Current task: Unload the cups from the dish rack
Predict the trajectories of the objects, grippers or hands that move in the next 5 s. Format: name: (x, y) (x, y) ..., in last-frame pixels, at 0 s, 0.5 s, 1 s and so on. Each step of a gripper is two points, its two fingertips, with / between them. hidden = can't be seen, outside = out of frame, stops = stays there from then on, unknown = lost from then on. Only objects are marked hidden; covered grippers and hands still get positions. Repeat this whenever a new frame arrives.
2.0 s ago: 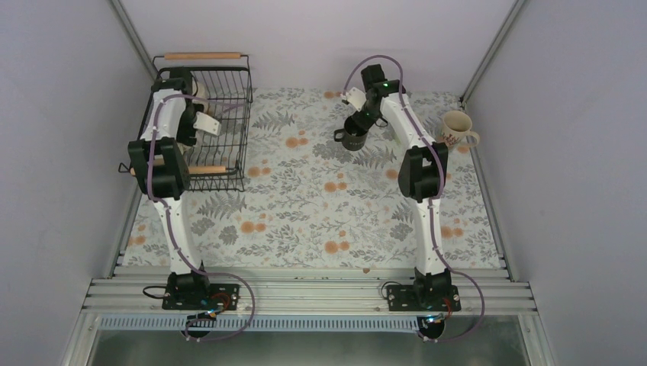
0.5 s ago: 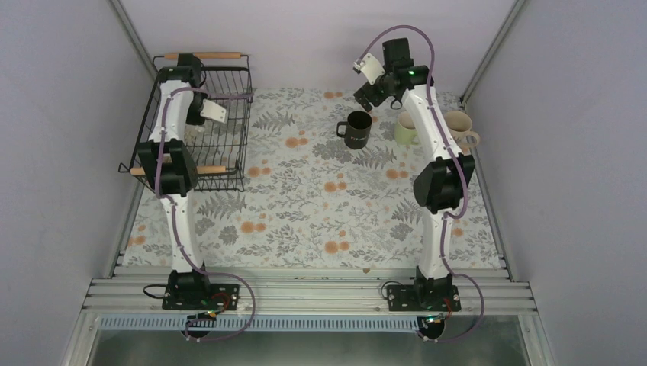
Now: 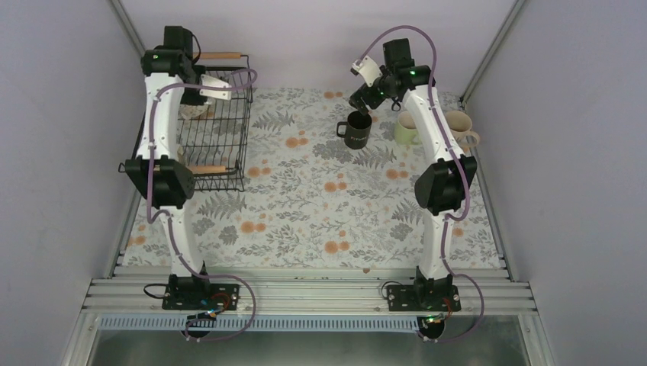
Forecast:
floral mug with orange interior: (195, 107) (233, 67) (277, 50) (305, 74) (315, 81) (318, 87) (350, 117) (424, 139) (450, 156) (454, 163) (455, 166)
robot's left gripper: (204, 91)/(203, 97) (237, 50)/(239, 57) (268, 32)/(272, 38) (299, 54)/(300, 60) (311, 62)/(312, 68) (314, 63)/(314, 75) (300, 28)/(305, 72) (225, 23)/(243, 62) (180, 41)/(200, 74) (169, 48)/(190, 79) (168, 57)/(186, 87)
robot's right gripper: (351, 104)/(371, 83) (337, 104)/(352, 85) (330, 102)/(335, 76) (328, 95)/(330, 72) (324, 96)/(324, 86) (326, 101)/(327, 100) (357, 126)/(358, 125) (434, 154)/(436, 153) (449, 170)/(451, 169) (449, 177)/(450, 176) (445, 177)/(456, 169)

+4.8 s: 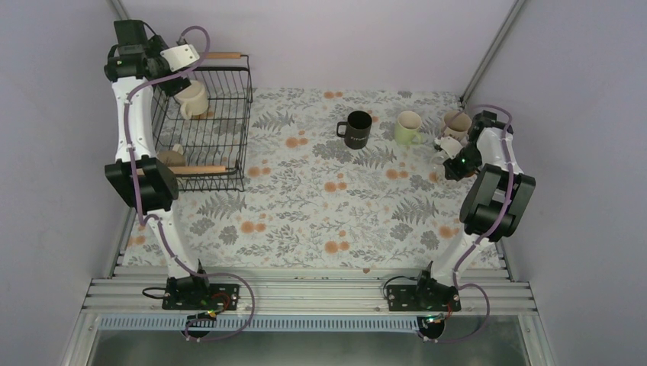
large cream mug: (193, 99) (193, 99) (193, 99) (193, 99) (193, 99) (193, 99) (193, 99) (193, 99) (196, 54) (240, 33) (299, 39)
robot's left gripper: (168, 50)/(187, 81) (170, 62)/(187, 91) (178, 88)/(200, 107) (178, 100)/(203, 108) (182, 107)/(205, 111) (183, 106)/(195, 108) (182, 110)/(189, 112) (184, 111)/(188, 112) (179, 73)/(184, 75) (220, 43)/(223, 45) (276, 48)/(278, 52)
robot's right gripper: (448, 178)/(451, 176) (447, 167)/(462, 157) (441, 128)/(461, 114) (428, 126)/(450, 112) (418, 119)/(441, 104) (413, 120)/(437, 104) (407, 122)/(431, 105) (404, 122)/(427, 104) (381, 114)/(400, 90) (356, 113)/(358, 90) (334, 111)/(326, 90)

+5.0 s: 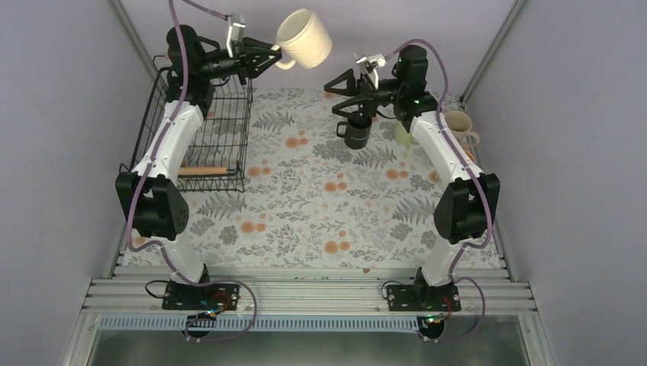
large cream mug: (303, 39) (312, 64) (325, 69) (330, 73) (331, 70) (336, 62) (360, 98) (390, 146) (395, 155) (398, 160) (400, 164)
robot's left gripper: (279, 50)/(280, 54) (290, 75)/(291, 79) (304, 83)/(305, 88) (310, 89)/(310, 93) (316, 93)/(316, 97) (299, 69)/(306, 100) outside/(258, 31) (193, 55)/(216, 89) (180, 84)/(197, 115) (182, 90)/(198, 122) (183, 102)/(198, 133)
robot's right gripper: (334, 110)/(326, 88) (334, 100)/(327, 75) (335, 93)/(330, 75) (334, 93)/(331, 84) (327, 91)/(327, 89) (327, 74)/(327, 71) (357, 119)/(359, 117) (388, 163)/(390, 161) (387, 169)/(388, 168) (395, 171)/(396, 170) (395, 173)/(397, 169)

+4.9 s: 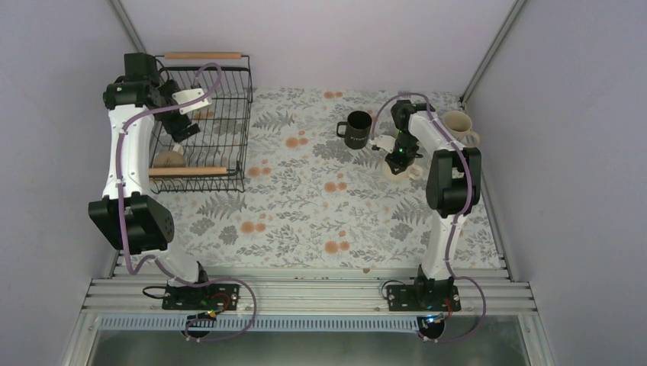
small beige mug with tan base: (171, 160) (171, 160) (171, 160) (171, 160) (171, 160) (171, 160) (175, 156) (198, 121) (219, 93) (246, 91) (272, 97)
robot's left gripper: (183, 99)/(198, 131) (180, 118)/(192, 148) (170, 118)/(183, 145) (172, 131)/(190, 151) (172, 147)/(191, 160) (181, 156)/(187, 161) (184, 155)/(188, 158) (217, 109)/(220, 113) (216, 70)/(221, 74) (250, 64)/(252, 68) (268, 71)/(269, 76)
robot's right gripper: (395, 173)/(398, 170) (393, 169)/(399, 161) (381, 142)/(390, 125) (370, 131)/(381, 113) (366, 131)/(378, 114) (367, 137)/(377, 121) (366, 138)/(377, 121) (357, 120)/(368, 101) (334, 115)/(342, 90) (313, 120)/(312, 91) (301, 117)/(298, 94)

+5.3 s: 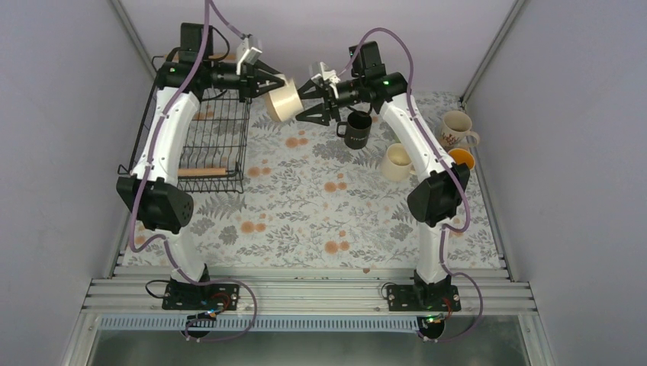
small beige mug with tan base: (283, 100) (292, 100) (295, 102) (319, 124) (346, 147) (358, 154) (357, 159) stops
robot's left gripper: (282, 77)/(283, 82) (293, 79)/(293, 84) (293, 78)/(295, 89) (266, 55)/(281, 92) (207, 64)/(235, 92) (158, 76)/(194, 96) (155, 87)/(194, 98) (157, 98)/(195, 107) (157, 109)/(197, 115) (165, 141)/(203, 145) (168, 161)/(208, 166)
robot's right gripper: (297, 118)/(293, 98) (297, 112)/(296, 108) (299, 115)/(299, 111) (318, 131)/(318, 129) (346, 157)/(346, 155) (356, 159)/(356, 158) (353, 168)/(354, 167) (347, 169)/(351, 162) (356, 149)/(366, 135) (377, 165)/(405, 143) (378, 179)/(407, 160)

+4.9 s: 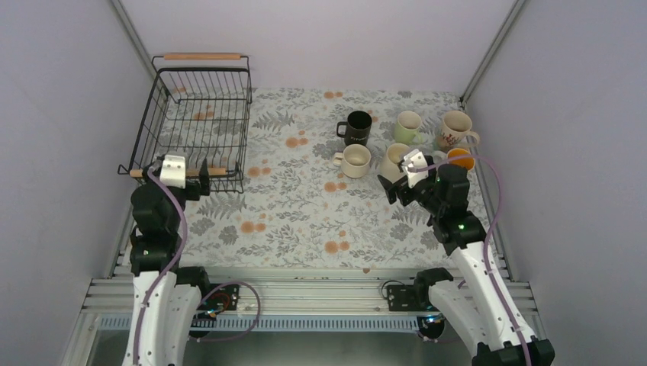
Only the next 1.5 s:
robot's left gripper: (165, 156)/(205, 160) (174, 171)/(212, 178) (175, 172)/(213, 179) (163, 178)/(201, 176)

